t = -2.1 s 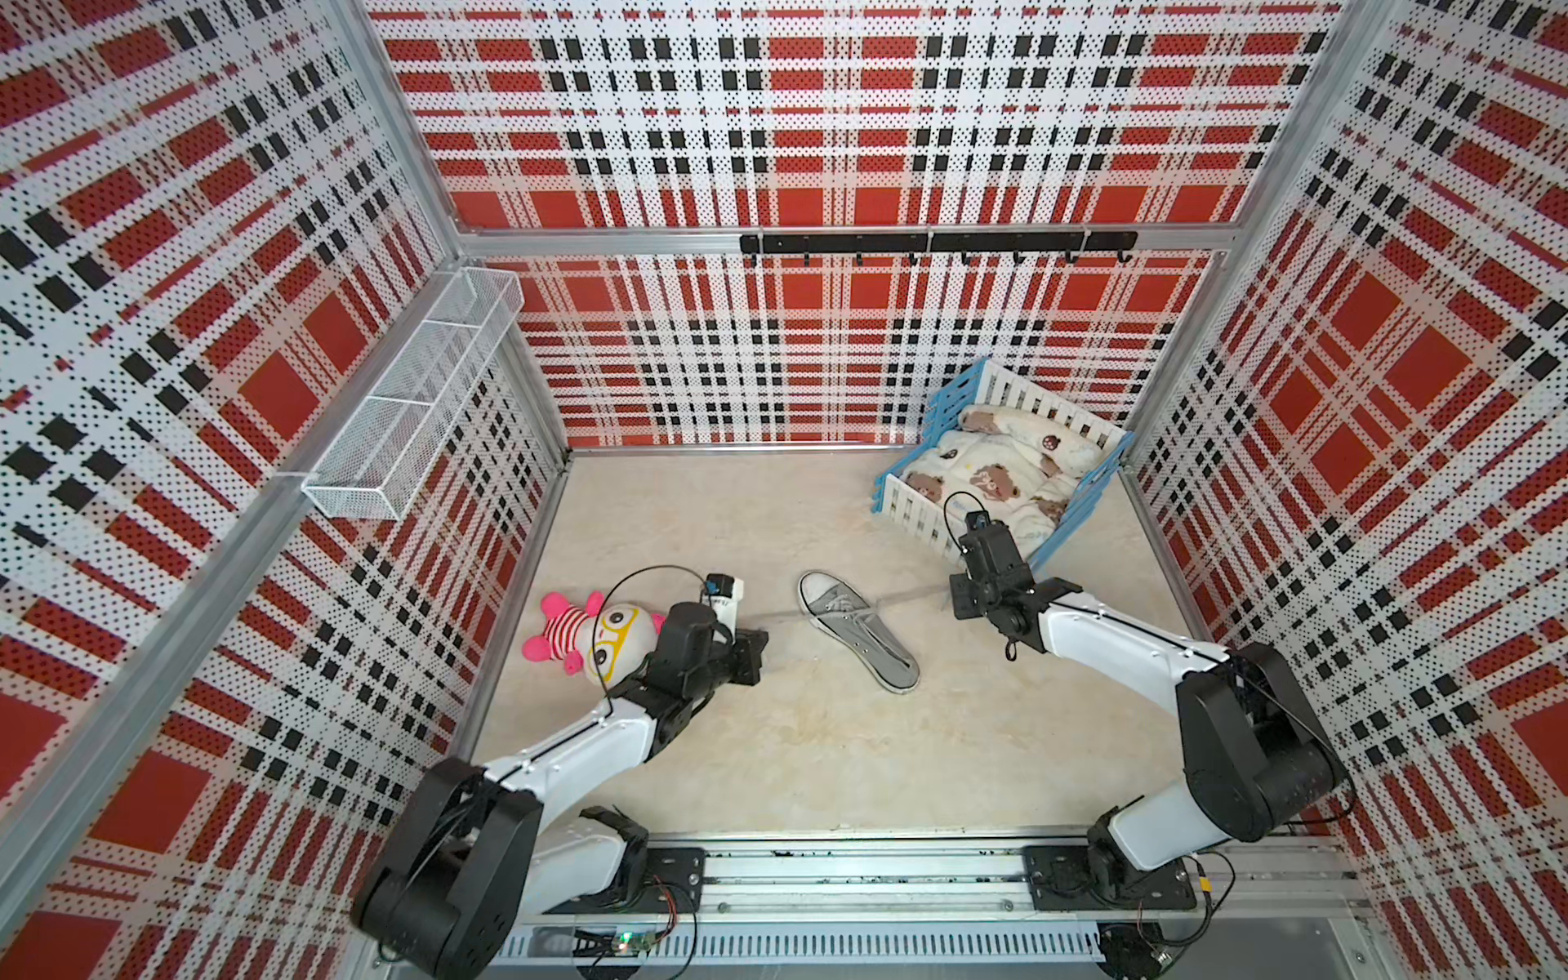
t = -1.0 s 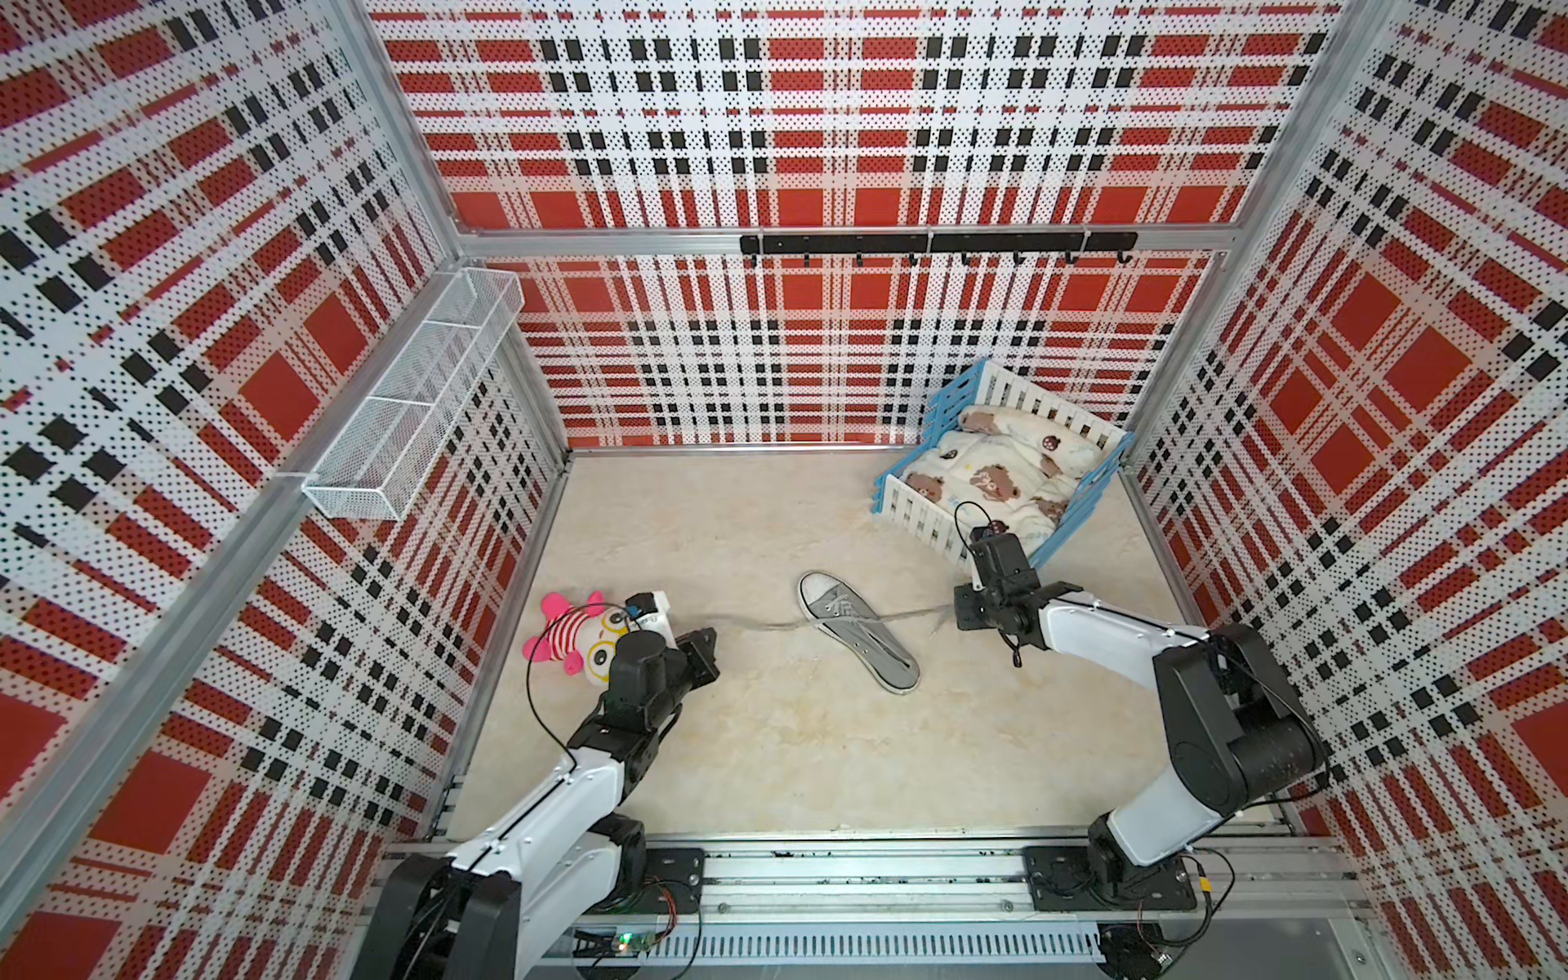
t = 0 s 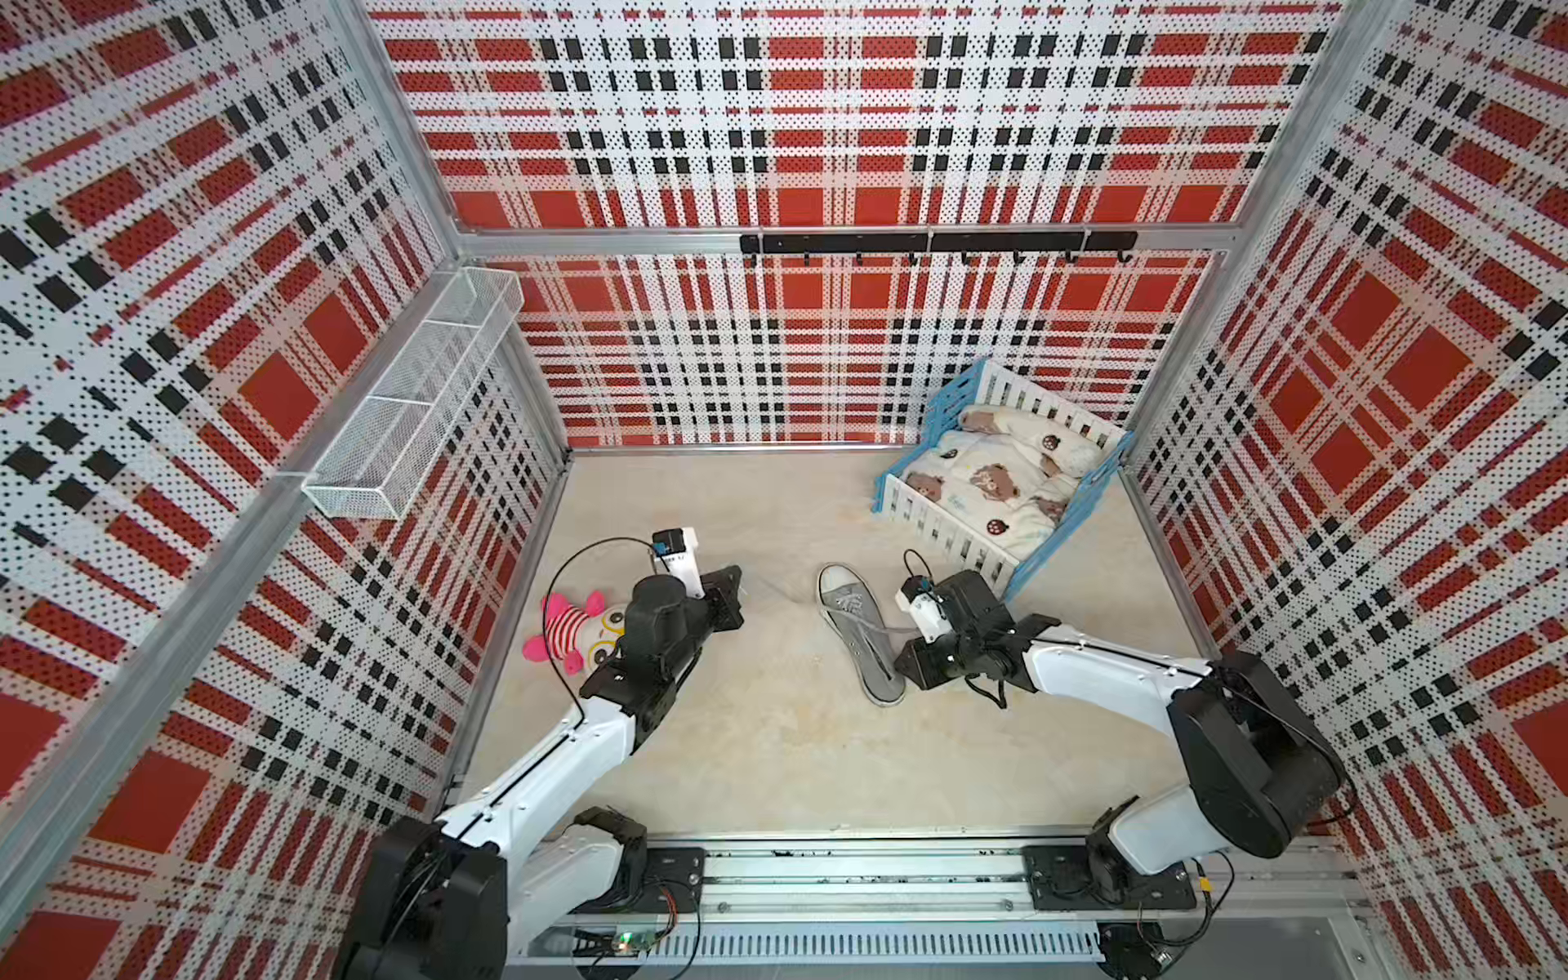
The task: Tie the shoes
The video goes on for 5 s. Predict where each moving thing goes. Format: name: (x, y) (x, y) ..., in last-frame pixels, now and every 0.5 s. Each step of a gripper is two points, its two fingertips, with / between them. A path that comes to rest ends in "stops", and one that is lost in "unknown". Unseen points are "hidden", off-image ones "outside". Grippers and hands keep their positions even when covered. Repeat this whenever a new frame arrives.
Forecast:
robot's left gripper: (736, 571)/(738, 571) (743, 570)/(744, 570) (745, 565)/(746, 565) (745, 565)/(746, 565) (761, 653)/(769, 652) (779, 635)/(811, 639) (817, 595)/(847, 610) (837, 601)/(840, 603) (843, 616)/(849, 621) (840, 608)/(863, 623) (845, 595)/(869, 608)
robot's right gripper: (895, 667)/(905, 663) (857, 606)/(880, 591) (826, 612)/(843, 590) (815, 601)/(817, 599) (839, 600)/(841, 598) (843, 597)/(845, 594) (846, 591)/(850, 587) stops

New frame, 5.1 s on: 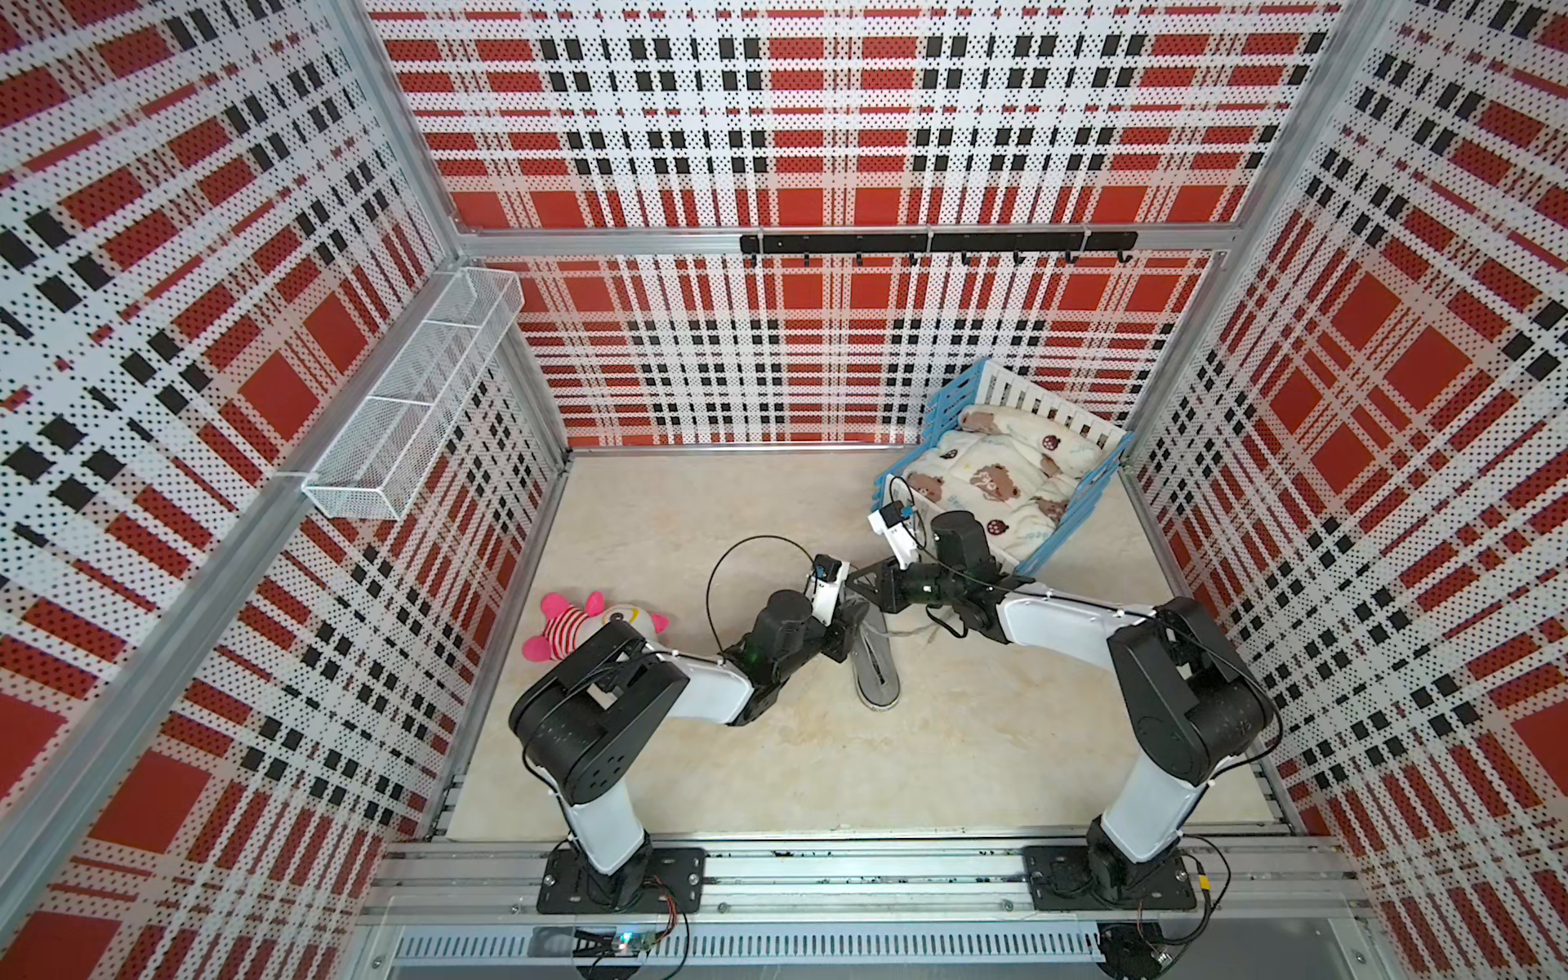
robot's right gripper: (847, 580)/(850, 578) (848, 580)/(851, 579) (852, 598)/(871, 589) (920, 588)/(952, 587) (940, 623)/(960, 625) (928, 624)/(947, 624) (930, 630)/(945, 630) (940, 629)/(943, 629) (945, 612)/(947, 612) (915, 582)/(917, 582) (872, 538)/(873, 539)

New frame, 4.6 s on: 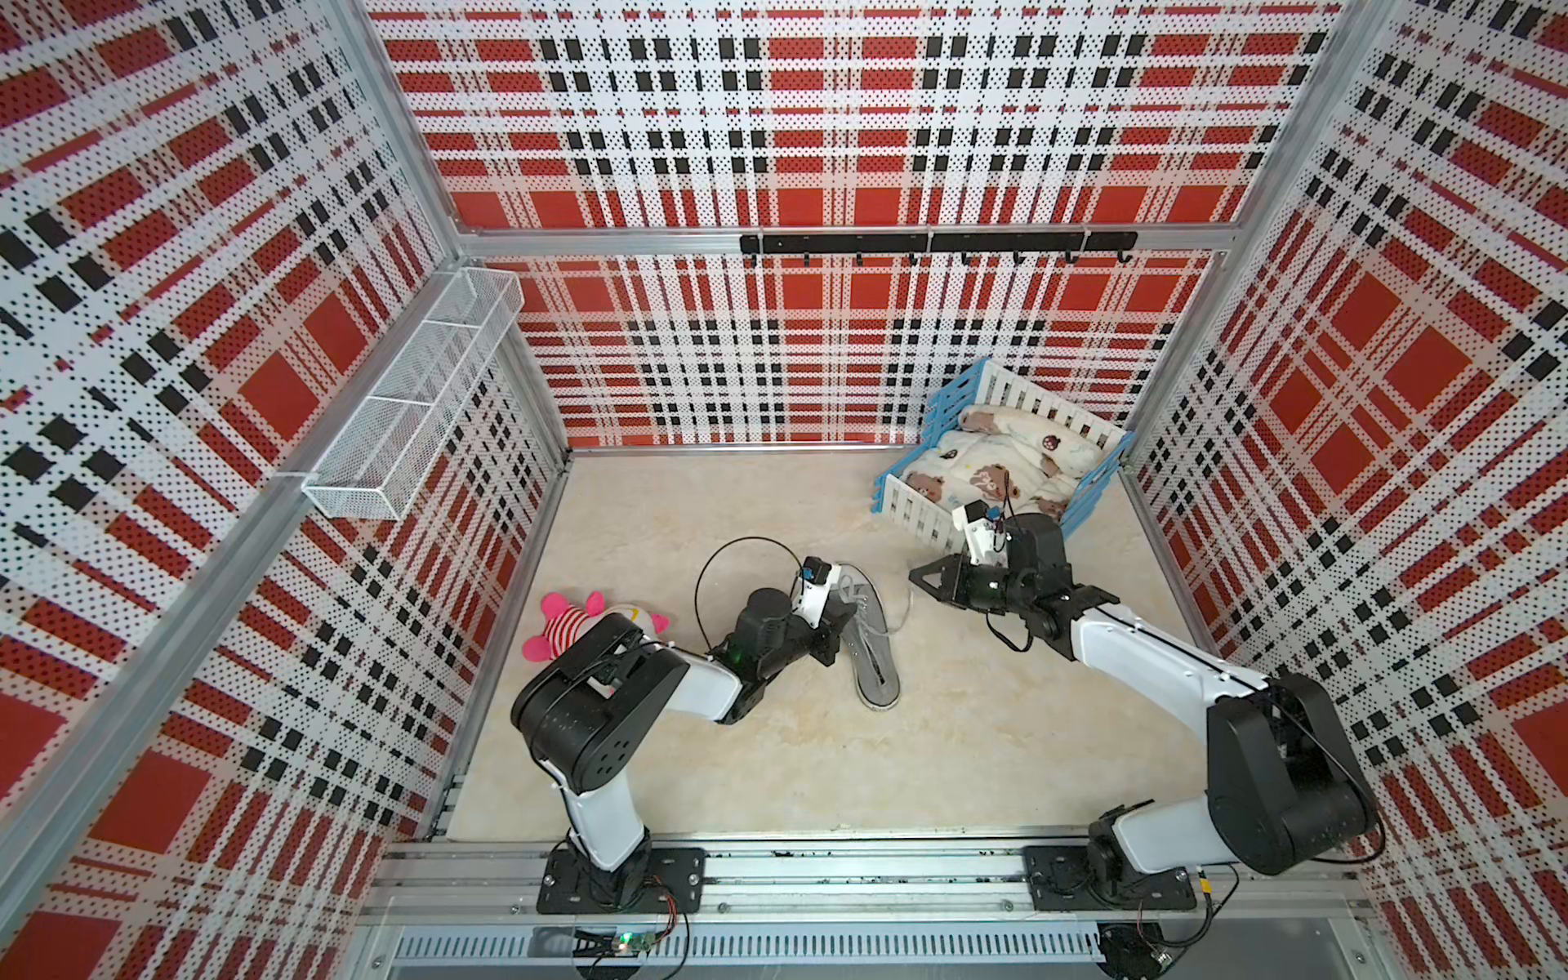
robot's right gripper: (910, 575)/(912, 576) (868, 538)/(870, 539) (847, 546)/(849, 546) (826, 577)/(828, 578) (827, 585)/(839, 589) (842, 585)/(858, 589) (865, 579)/(883, 582) (860, 600)/(878, 594) (840, 601)/(860, 596) (835, 601)/(849, 598) (842, 598)/(844, 598)

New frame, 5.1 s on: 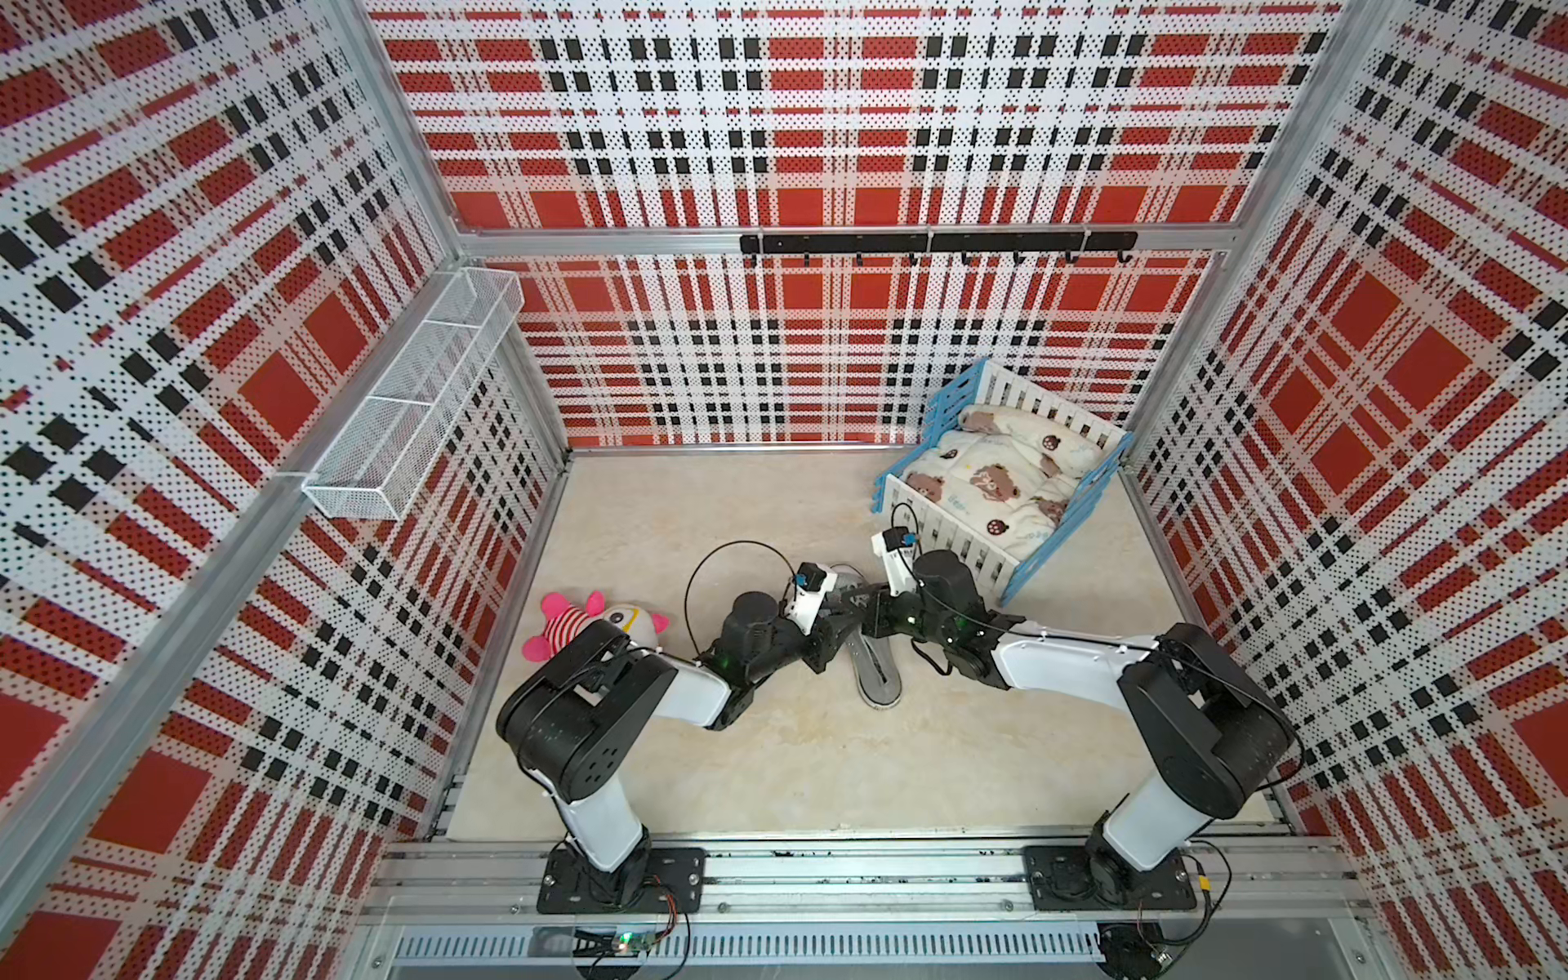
robot's left gripper: (845, 608)/(858, 619) (811, 587)/(828, 595) (830, 577)/(848, 579) (836, 586)/(845, 587) (825, 583)/(826, 583) (807, 586)/(809, 586) (789, 598)/(809, 602) (797, 599)/(821, 608) (813, 605)/(815, 605) (831, 614)/(831, 614) (851, 649)/(852, 649)

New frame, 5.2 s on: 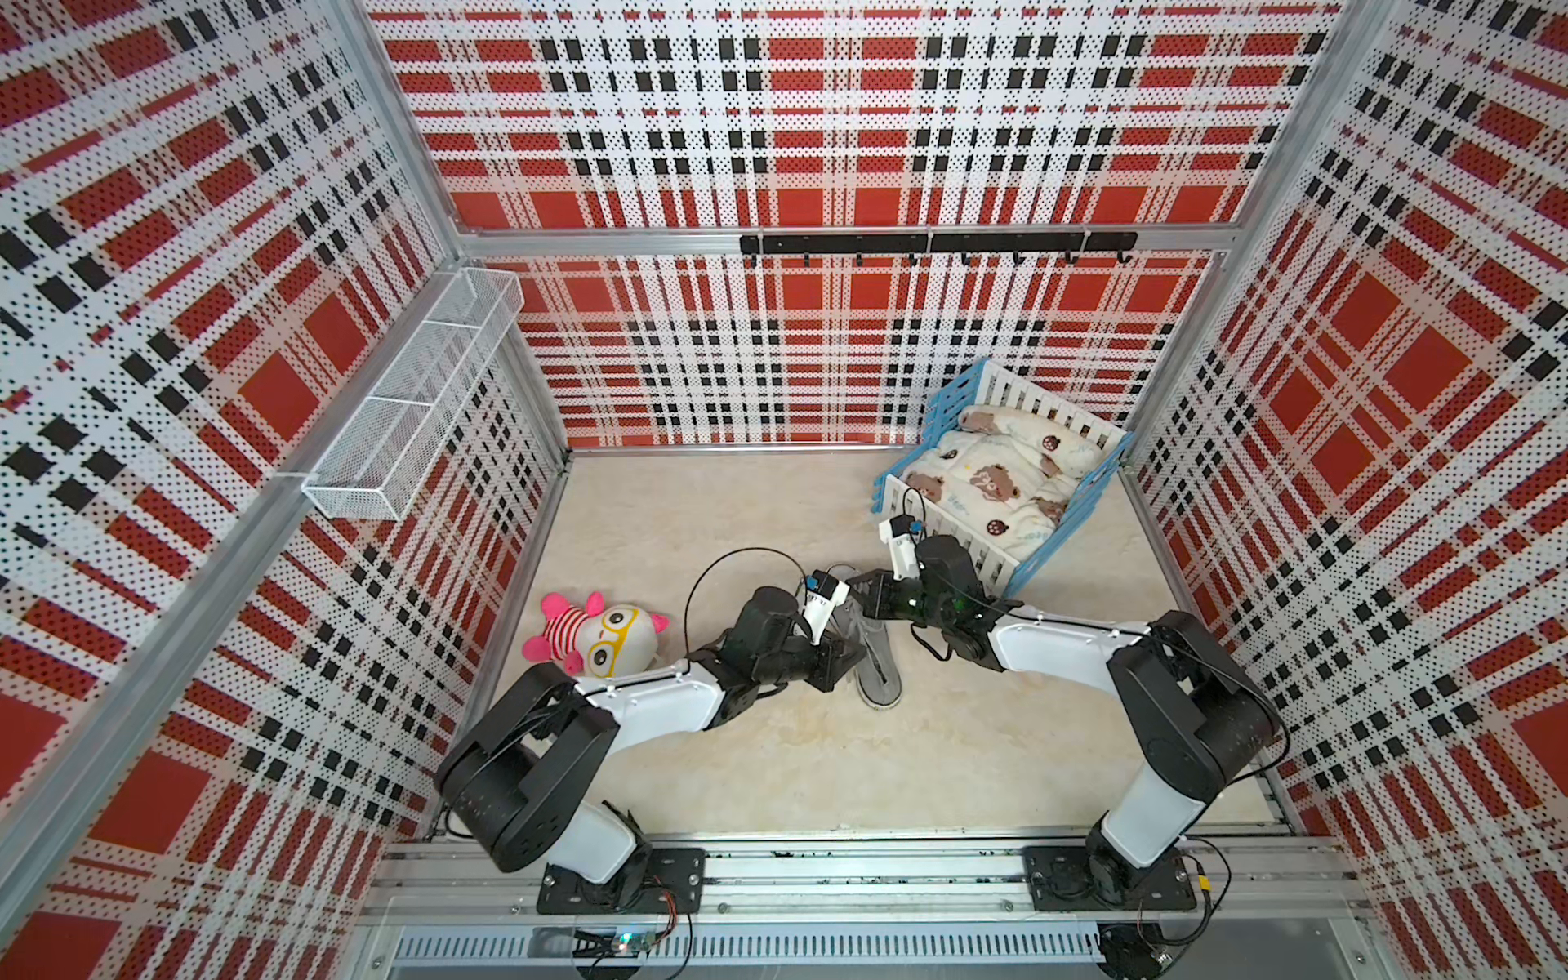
robot's left gripper: (863, 651)/(866, 652) (883, 637)/(894, 642) (882, 640)/(900, 649) (857, 647)/(878, 658) (820, 614)/(842, 623) (827, 618)/(844, 623) (843, 620)/(849, 622) (848, 626)/(849, 627) (852, 633)/(860, 636) (829, 625)/(849, 634) (837, 624)/(861, 639)

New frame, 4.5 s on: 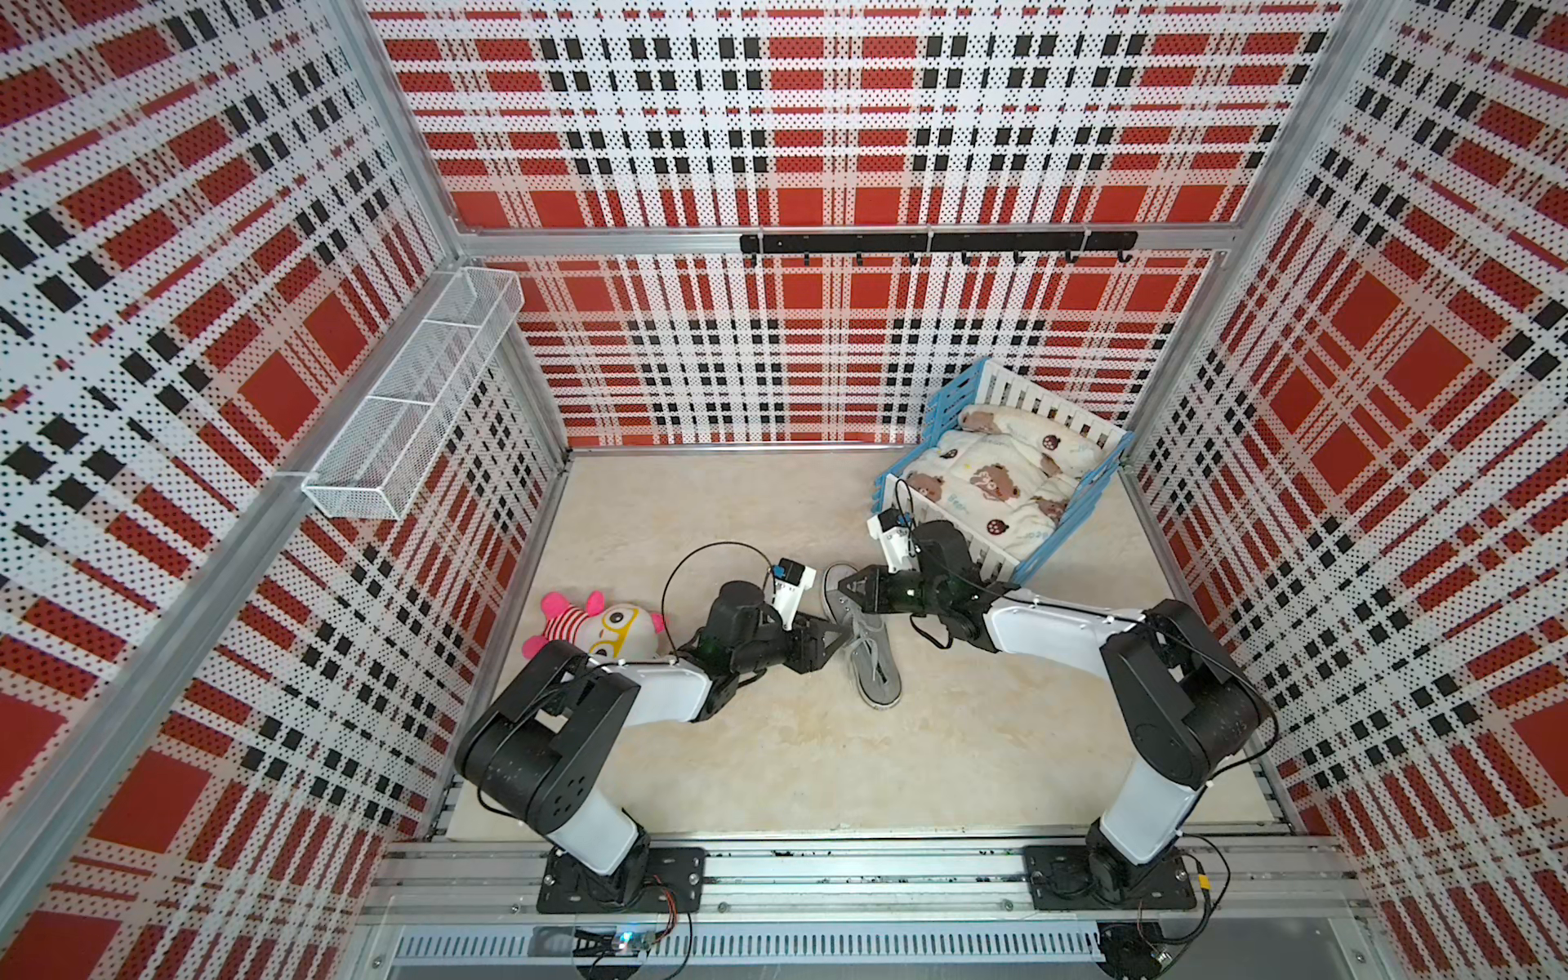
robot's left gripper: (829, 625)/(849, 634) (837, 624)/(861, 639) (847, 613)/(872, 632) (861, 622)/(871, 631) (854, 620)/(865, 629) (831, 634)/(849, 644) (822, 638)/(844, 648) (834, 616)/(859, 633) (845, 622)/(866, 641) (858, 628)/(867, 637) (831, 626)/(852, 640)

